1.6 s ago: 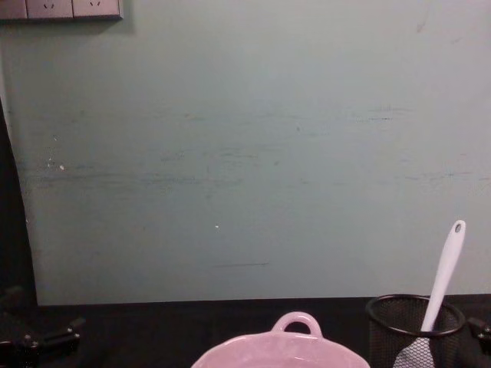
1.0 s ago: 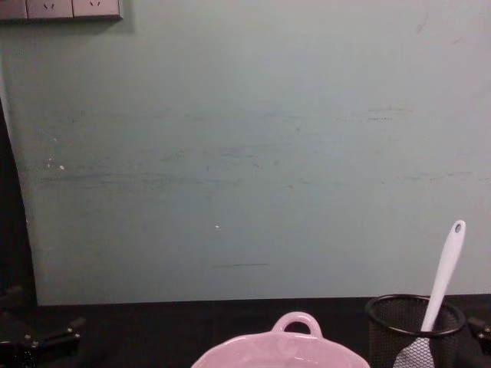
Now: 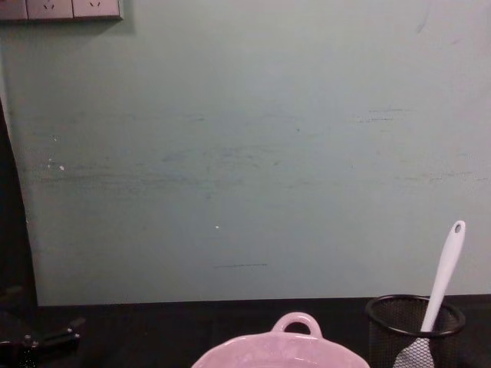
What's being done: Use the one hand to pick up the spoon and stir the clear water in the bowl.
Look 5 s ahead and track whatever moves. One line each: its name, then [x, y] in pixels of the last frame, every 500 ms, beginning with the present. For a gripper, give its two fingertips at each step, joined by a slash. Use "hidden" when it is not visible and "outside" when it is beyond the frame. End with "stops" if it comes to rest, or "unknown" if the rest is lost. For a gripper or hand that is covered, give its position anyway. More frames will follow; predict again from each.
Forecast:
white silicone spatula: [430, 320] [430, 320] [430, 320] [430, 320] [429, 319] [429, 318] [434, 289] [450, 219] [386, 228] [322, 236] [284, 292]
robot's right gripper: outside [481, 232]/outside [436, 233]/[478, 259] [420, 237]/[461, 259] [422, 236]/[458, 256] [432, 241]/[450, 251] [441, 245]/[447, 248] [458, 141]/[464, 142] [416, 37]/[421, 37] [315, 109]/[320, 107] [279, 221]/[283, 217]

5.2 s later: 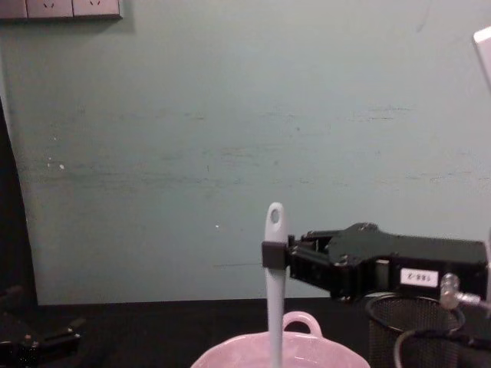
white silicone spatula: [275, 327] [244, 312] [251, 314] [258, 317] [261, 309] [272, 291] [310, 292] [271, 312] [253, 324] [265, 323] [277, 322]
robot's right gripper: [267, 252]/[272, 248] [239, 245]/[245, 241] [289, 229]/[295, 225] [299, 231]/[304, 227] [241, 236]/[247, 233] [268, 218]/[274, 214] [315, 212]/[321, 208] [273, 248]/[279, 245] [244, 243]/[250, 240] [284, 224]/[290, 221] [300, 235]/[306, 231]

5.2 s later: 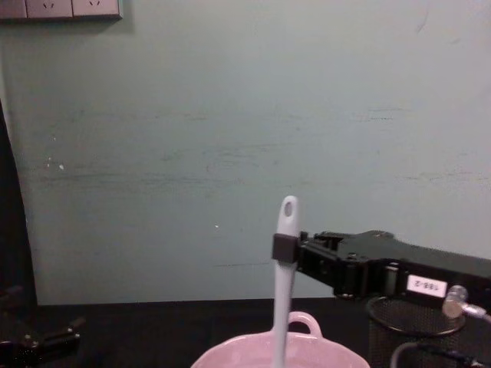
white silicone spatula: [282, 322] [295, 310] [309, 298] [316, 311] [252, 314] [279, 289] [307, 306] [270, 324] [270, 304] [326, 299] [281, 324]
robot's right gripper: [277, 245]/[283, 241] [248, 245]/[254, 242] [294, 224]/[301, 221] [308, 237]/[314, 233] [246, 240]/[253, 237] [272, 220]/[279, 216] [308, 228]/[315, 224] [256, 256]/[264, 252] [264, 229]/[271, 225] [320, 229]/[327, 225] [279, 249]/[285, 245]

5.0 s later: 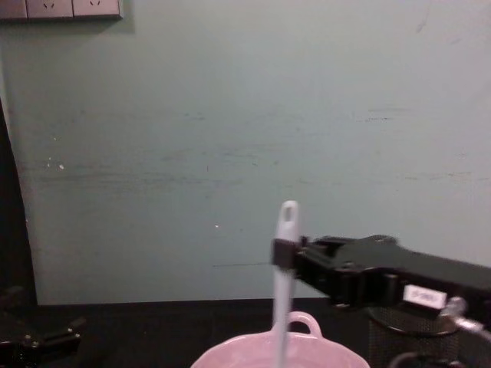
white silicone spatula: [281, 324] [247, 309] [305, 296] [302, 320] [258, 316] [283, 278] [337, 221] [415, 186] [421, 229] [428, 273] [433, 302]
robot's right gripper: [279, 249]/[285, 245] [242, 239]/[250, 235] [304, 220]/[311, 216] [296, 252]/[303, 248] [248, 240]/[255, 237] [280, 215]/[288, 212] [341, 132]/[347, 133] [441, 108]/[447, 110] [438, 168]/[443, 170] [438, 211]/[444, 213] [440, 233]/[445, 235]

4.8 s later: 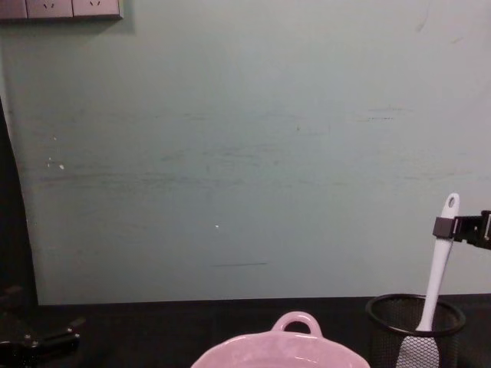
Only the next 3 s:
white silicone spatula: [432, 299] [434, 306] [436, 312] [437, 317] stops
robot's right gripper: [440, 226]/[445, 228] [441, 234]/[446, 236] [428, 228]/[451, 238] [421, 224]/[460, 241] [437, 235]/[484, 233] outside outside

